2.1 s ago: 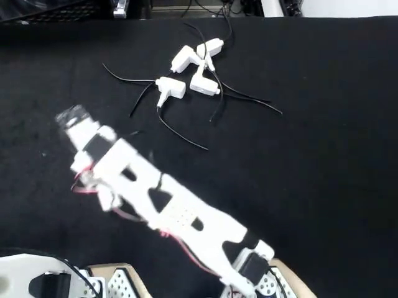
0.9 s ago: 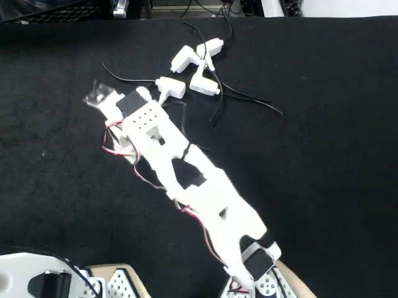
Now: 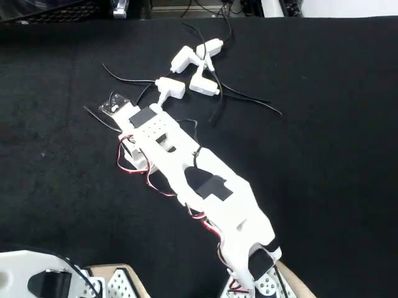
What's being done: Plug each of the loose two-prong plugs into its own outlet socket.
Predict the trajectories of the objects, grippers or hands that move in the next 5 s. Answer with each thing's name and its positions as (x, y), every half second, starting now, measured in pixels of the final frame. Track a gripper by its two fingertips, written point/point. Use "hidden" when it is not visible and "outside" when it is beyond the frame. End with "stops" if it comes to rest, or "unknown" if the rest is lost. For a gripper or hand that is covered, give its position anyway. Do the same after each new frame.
white outlet socket with black cord: hidden (133, 199) hidden hidden (162, 158) (162, 156) (162, 156) (160, 158) hidden hidden hidden
right gripper: (150, 163)/(162, 148) (132, 199)/(142, 184) (140, 194)/(150, 178) (154, 179)/(164, 163) (161, 170)/(170, 154) (161, 166)/(171, 151) (161, 166)/(170, 150) (160, 167)/(169, 151) (158, 167)/(169, 150) (153, 167)/(166, 149) (146, 167)/(159, 150)

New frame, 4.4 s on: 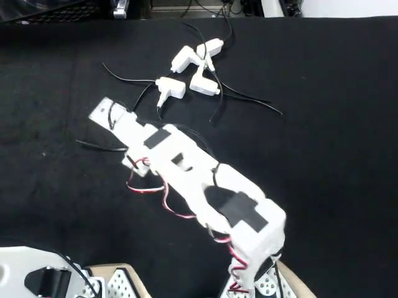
white outlet socket with black cord: hidden hidden hidden hidden (178, 140) (198, 130) (197, 131) (194, 137) (191, 143) hidden (190, 144)
right gripper: (155, 167)/(168, 149) (148, 167)/(161, 150) (141, 166)/(153, 151) (153, 158)/(167, 145) (169, 147)/(187, 138) (189, 129)/(208, 130) (188, 129)/(208, 132) (179, 136)/(198, 142) (171, 144)/(189, 152) (165, 143)/(181, 142) (197, 128)/(209, 124)

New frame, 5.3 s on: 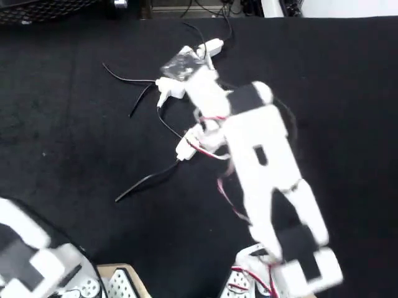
white two-prong plug: hidden (89, 125) (139, 180) (161, 211) hidden hidden hidden hidden hidden hidden hidden
left gripper: outside (83, 130)/(98, 133) (131, 181)/(142, 188) (152, 210)/(161, 219) (154, 211)/(162, 221) (154, 208)/(162, 218) (154, 205)/(162, 215) (154, 203)/(162, 214) (156, 207)/(164, 218) (152, 204)/(161, 215) (151, 202)/(160, 214)
right gripper: (211, 139)/(222, 134) (230, 139)/(239, 136) (232, 138)/(242, 135) (230, 131)/(240, 129) (209, 146)/(217, 141) (185, 182)/(191, 172) (162, 219)/(164, 202) (157, 216)/(162, 199) (158, 215)/(163, 201) stops

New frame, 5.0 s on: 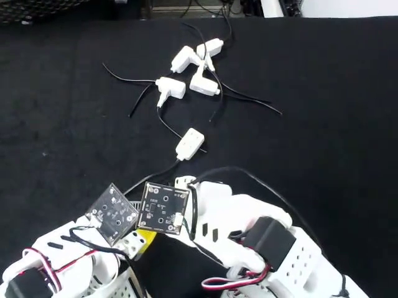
white two-prong plug: hidden (159, 215) (146, 199) (150, 186) (150, 187) hidden hidden hidden hidden hidden hidden
left gripper: (151, 202)/(160, 214) (147, 199)/(151, 203) (136, 191)/(141, 195) (143, 180)/(152, 184) (144, 184)/(150, 192) (146, 185)/(152, 195) (149, 185)/(154, 194) (152, 185)/(157, 194) (154, 183)/(159, 192) (156, 182)/(161, 191) (158, 178)/(164, 187)
right gripper: (160, 214)/(164, 204) (159, 201)/(163, 192) (156, 195)/(160, 186) (184, 164)/(191, 157) (184, 152)/(192, 145) (182, 151)/(190, 144) (182, 151)/(190, 144) (182, 151)/(190, 144) (182, 151)/(190, 144) (182, 151)/(190, 144) (187, 149)/(194, 142)

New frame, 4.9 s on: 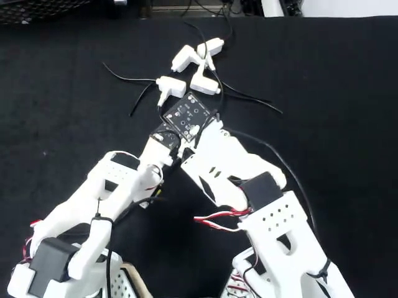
white two-prong plug: hidden hidden (172, 156) (177, 163) hidden hidden hidden hidden (145, 154) (145, 153) (145, 148)
left gripper: (157, 180)/(162, 189) (161, 170)/(169, 177) (166, 160)/(176, 165) (172, 162)/(184, 168) (173, 167)/(186, 175) (170, 167)/(182, 175) (159, 164)/(171, 171) (145, 158)/(157, 163) (135, 154)/(146, 158) (136, 152)/(147, 156) (136, 146)/(148, 149)
right gripper: (182, 151)/(190, 144) (204, 138)/(213, 132) (225, 124)/(236, 120) (201, 134)/(213, 127) (173, 149)/(186, 138) (168, 152)/(182, 140) (168, 153)/(182, 141) (169, 155)/(182, 143) (170, 157)/(182, 145) (184, 146)/(195, 137) (205, 131)/(216, 126)

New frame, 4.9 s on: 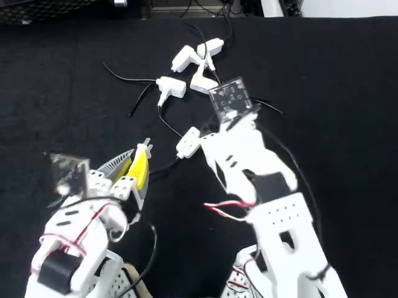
white two-prong plug: (144, 150) (152, 138) (161, 127) (173, 120) (188, 121) (195, 127) hidden hidden hidden hidden (192, 129)
left gripper: (134, 149)/(146, 152) (145, 136)/(156, 139) (155, 122)/(167, 125) (167, 116)/(178, 120) (182, 117)/(193, 122) (189, 124)/(199, 130) (188, 127)/(198, 134) (188, 128)/(199, 134) (188, 128)/(198, 134) (187, 125)/(197, 131) (187, 124)/(197, 129)
right gripper: (202, 131)/(213, 125) (218, 132)/(228, 129) (234, 133)/(244, 132) (246, 132)/(256, 133) (257, 131)/(267, 132) (263, 130)/(273, 132) (265, 130)/(275, 132) stops

